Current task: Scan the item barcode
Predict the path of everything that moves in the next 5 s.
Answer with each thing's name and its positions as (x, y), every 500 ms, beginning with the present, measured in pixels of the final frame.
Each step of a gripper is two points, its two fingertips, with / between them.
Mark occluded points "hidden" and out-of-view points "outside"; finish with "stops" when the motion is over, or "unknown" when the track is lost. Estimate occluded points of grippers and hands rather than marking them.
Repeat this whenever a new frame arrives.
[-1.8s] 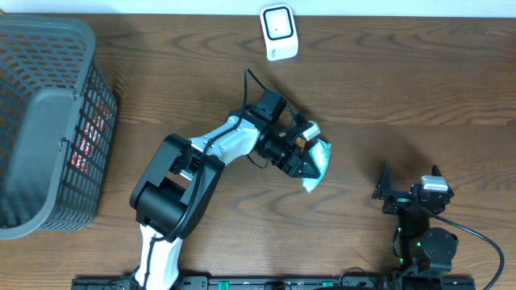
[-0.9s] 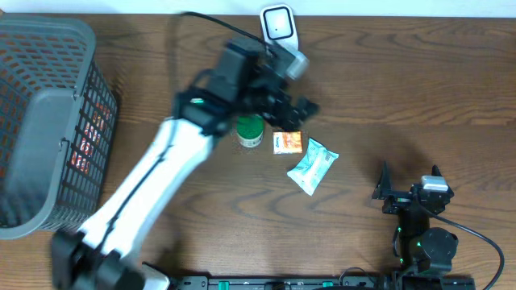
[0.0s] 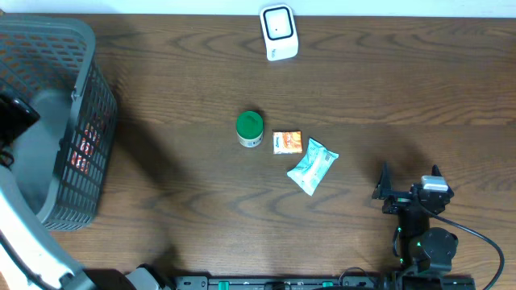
red-orange snack bar: (90, 139) (90, 139) (90, 139) (88, 139) (83, 138) (82, 138) (48, 111) (19, 79) (132, 58) (248, 65) (299, 86)
robot's left gripper: outside/(23, 105) (20, 142)/(65, 130) (44, 152)/(85, 147) (57, 158)/(95, 154) (64, 151)/(80, 148) (70, 149)/(73, 148) (45, 128)/(48, 127) (22, 101)/(26, 98) (116, 70)/(120, 69) (255, 88)/(258, 89) (299, 108)/(299, 109)

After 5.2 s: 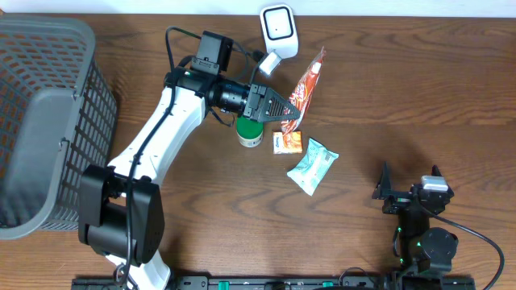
red-orange snack bar: (304, 93) (316, 114) (327, 136) (340, 155) (348, 165) stops
robot's left gripper: (299, 114)/(299, 114) (302, 139)/(303, 139) (314, 151)/(317, 153) (310, 159)/(337, 171) (310, 132)/(343, 150) (248, 52)/(290, 67) (173, 7)/(233, 22) (133, 15)/(199, 29) (108, 26)/(175, 37) (85, 31)/(158, 38) (83, 28)/(157, 34)
robot's right gripper: (385, 163)/(430, 166) (385, 163)/(430, 166) (385, 163)/(430, 166) (387, 162)/(432, 166) (390, 162)/(437, 167) (360, 169)/(397, 162) (372, 176)/(412, 175) (355, 178)/(389, 166) (353, 166)/(383, 169) (360, 147)/(390, 157) (384, 161)/(388, 162)

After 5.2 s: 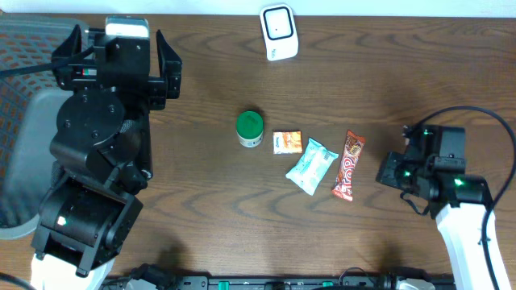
red-orange snack bar: (348, 165) (348, 165) (348, 165) (346, 166) (341, 168) (338, 172) stops
robot's right gripper: (381, 166)/(381, 166) (355, 174)/(355, 174) (354, 176)/(354, 176) (352, 173)/(352, 173) (339, 182)/(339, 182) (340, 171)/(340, 171) (336, 188)/(336, 188) (329, 186)/(329, 186) (329, 189)/(329, 189) (318, 181)/(318, 181) (306, 167)/(333, 175)

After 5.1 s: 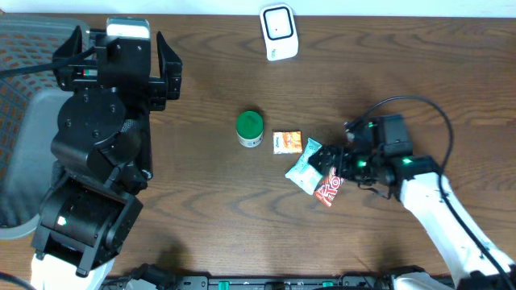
red-orange snack bar: (338, 172) (338, 172) (339, 172) (341, 173) (341, 166) (340, 150) (339, 133) (340, 119) (341, 118) (330, 124) (322, 130)
robot's right gripper: (310, 160)/(339, 168) (329, 156)/(362, 167) (332, 154)/(357, 168) (340, 153)/(358, 170) (348, 157)/(348, 157) (341, 124)/(341, 124) (339, 117)/(339, 117) (341, 109)/(341, 109) (341, 108)/(341, 108) (341, 108)/(341, 108) (319, 117)/(319, 117)

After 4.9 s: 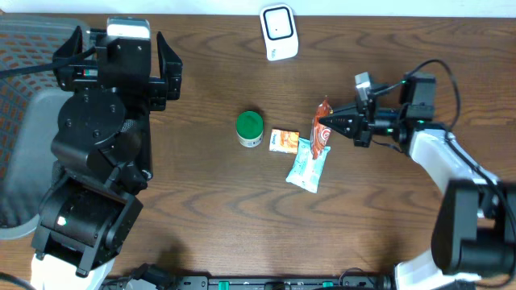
light blue wipes packet: (307, 165) (307, 165) (307, 165) (307, 165) (307, 165) (307, 165) (307, 165) (307, 165) (307, 165) (306, 168) (295, 183)
red-orange snack bar: (321, 129) (327, 133) (334, 138) (339, 142) (339, 142) (339, 142) (339, 142) hidden (339, 140) hidden (309, 155)
robot's right gripper: (320, 118)/(320, 118) (334, 127)/(334, 127) (321, 125)/(323, 128) (304, 117)/(323, 121) (325, 104)/(359, 85) (329, 135)/(354, 110) (336, 146)/(356, 124) (338, 149)/(352, 133) (339, 153)/(347, 141) (346, 147)/(346, 147) (314, 160)/(314, 160)

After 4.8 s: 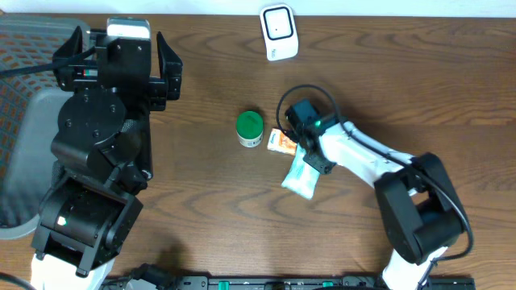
light blue wipes packet: (304, 172) (286, 195) stops
red-orange snack bar: hidden (307, 152) (299, 137) (299, 128) (299, 118) (298, 116) (299, 86) (289, 58) (283, 44) (277, 29) (270, 13)
robot's right gripper: (330, 155)/(330, 155) (309, 156)/(309, 156) (299, 151)/(299, 151) (299, 141)/(299, 141) (298, 129)/(298, 129) (298, 126)/(298, 126) (298, 101)/(298, 101) (290, 69)/(290, 69) (291, 49)/(291, 49) (288, 48)/(288, 48) (287, 30)/(287, 30)

